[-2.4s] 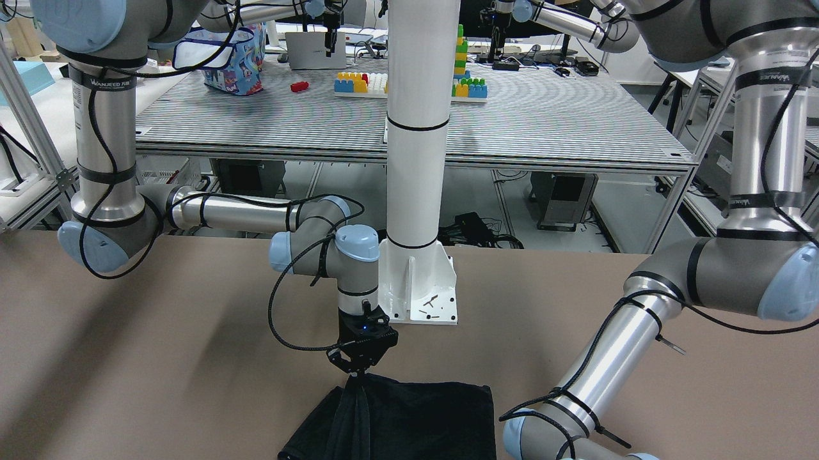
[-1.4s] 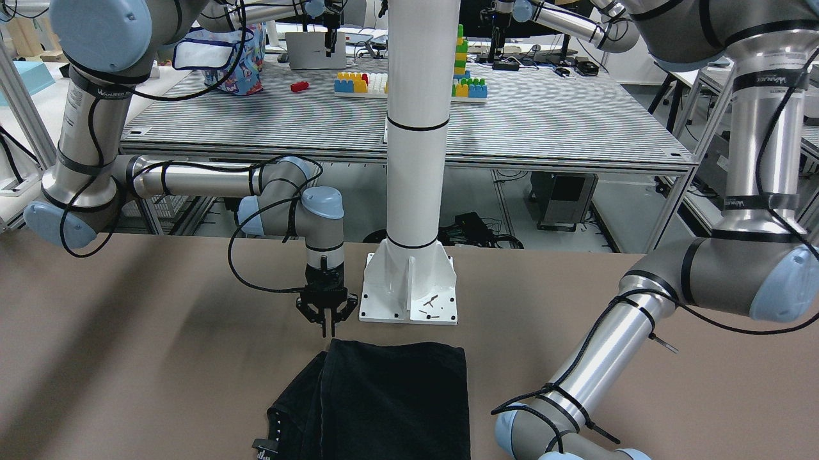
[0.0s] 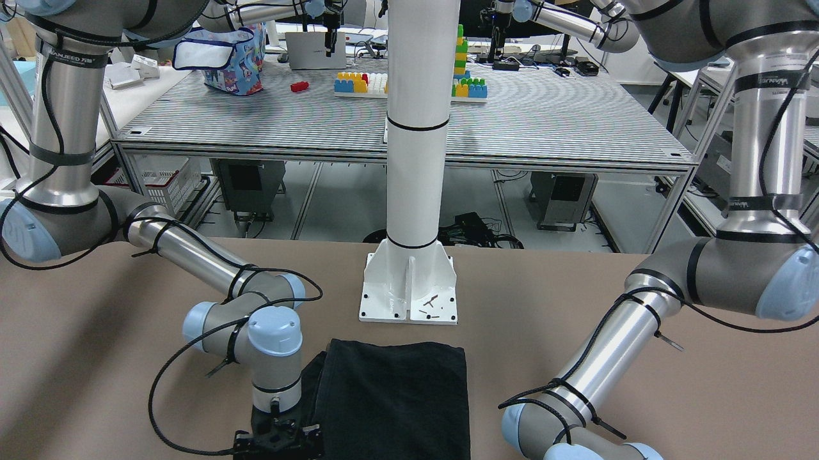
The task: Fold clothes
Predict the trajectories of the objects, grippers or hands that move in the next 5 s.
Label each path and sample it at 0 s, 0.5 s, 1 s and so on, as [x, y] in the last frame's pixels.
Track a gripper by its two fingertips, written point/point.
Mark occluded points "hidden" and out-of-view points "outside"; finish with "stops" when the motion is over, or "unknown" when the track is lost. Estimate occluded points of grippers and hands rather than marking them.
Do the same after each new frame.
left gripper: outside outside outside [316, 344]/[337, 350] [316, 347]/[335, 353] [317, 351]/[334, 356] [318, 354]/[332, 359] [322, 355]/[327, 357] [330, 348]/[334, 350] [334, 345]/[338, 346] [335, 344]/[339, 345]

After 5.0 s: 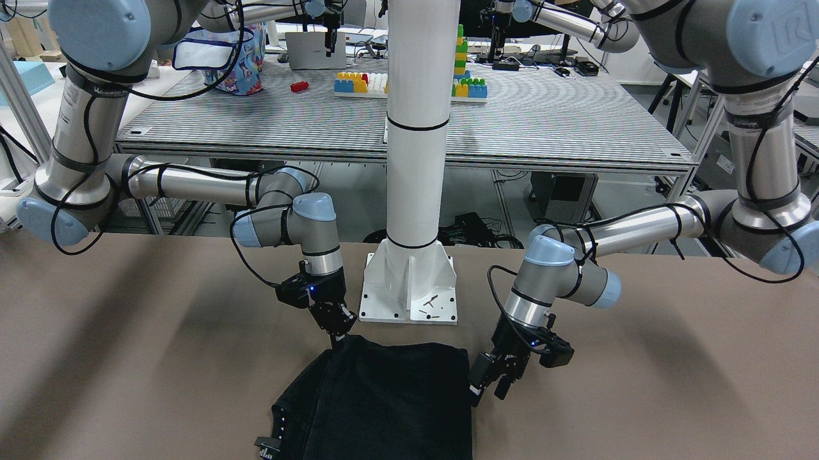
left gripper: [335, 344]/[339, 345] [333, 344]/[337, 345] [330, 344]/[334, 345] [327, 344]/[331, 345] [315, 349]/[319, 350] [303, 355]/[307, 355] outside outside outside outside outside
right gripper: [472, 404]/[499, 397] [459, 357]/[480, 361] [460, 343]/[473, 347] [463, 336]/[470, 338] [470, 336]/[473, 337] [475, 339]/[479, 340] outside outside outside outside outside

